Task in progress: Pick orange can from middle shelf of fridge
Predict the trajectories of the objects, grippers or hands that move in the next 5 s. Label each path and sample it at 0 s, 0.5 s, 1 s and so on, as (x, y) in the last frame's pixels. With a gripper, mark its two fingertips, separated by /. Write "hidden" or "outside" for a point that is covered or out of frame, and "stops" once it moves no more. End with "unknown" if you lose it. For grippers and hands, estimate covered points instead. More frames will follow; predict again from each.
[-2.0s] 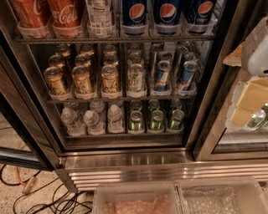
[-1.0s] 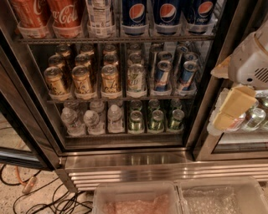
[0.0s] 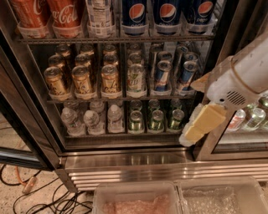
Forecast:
robot gripper: (183, 142)/(191, 85) (161, 150)/(168, 94) (140, 153)/(149, 99) (127, 154)/(145, 106) (115, 155)/(140, 113) (104, 152)/(137, 116) (98, 142)/(135, 111) (98, 140)/(136, 110) (94, 136)/(134, 107) (89, 132)/(131, 104) (84, 127)/(129, 102)

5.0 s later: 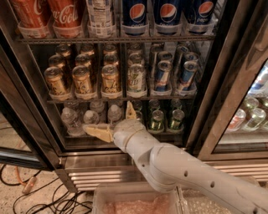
robot gripper: (84, 127)/(129, 102) (82, 123)/(127, 98) (83, 114)/(129, 92) (83, 116)/(131, 94) (80, 115)/(128, 92) (79, 112)/(123, 92) (81, 109)/(125, 90) (87, 100)/(124, 87) (92, 92)/(122, 82) (92, 88)/(122, 79) (93, 85)/(123, 76)

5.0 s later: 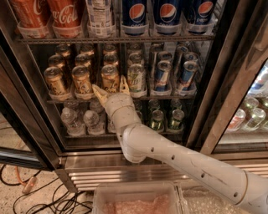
orange LaCroix can: (111, 80) (110, 80) (110, 79) (111, 79) (111, 78) (110, 77) (108, 74) (108, 72) (106, 73) (103, 76) (99, 79)
robot gripper: (93, 85)/(123, 76) (97, 83)/(121, 76) (99, 82)/(120, 75) (99, 81)/(121, 75) (99, 80)/(121, 74) (98, 79)/(120, 72) (97, 76)/(119, 69) (96, 73)/(120, 66) (93, 75)/(118, 68) (89, 80)/(116, 71) (85, 85)/(113, 74)

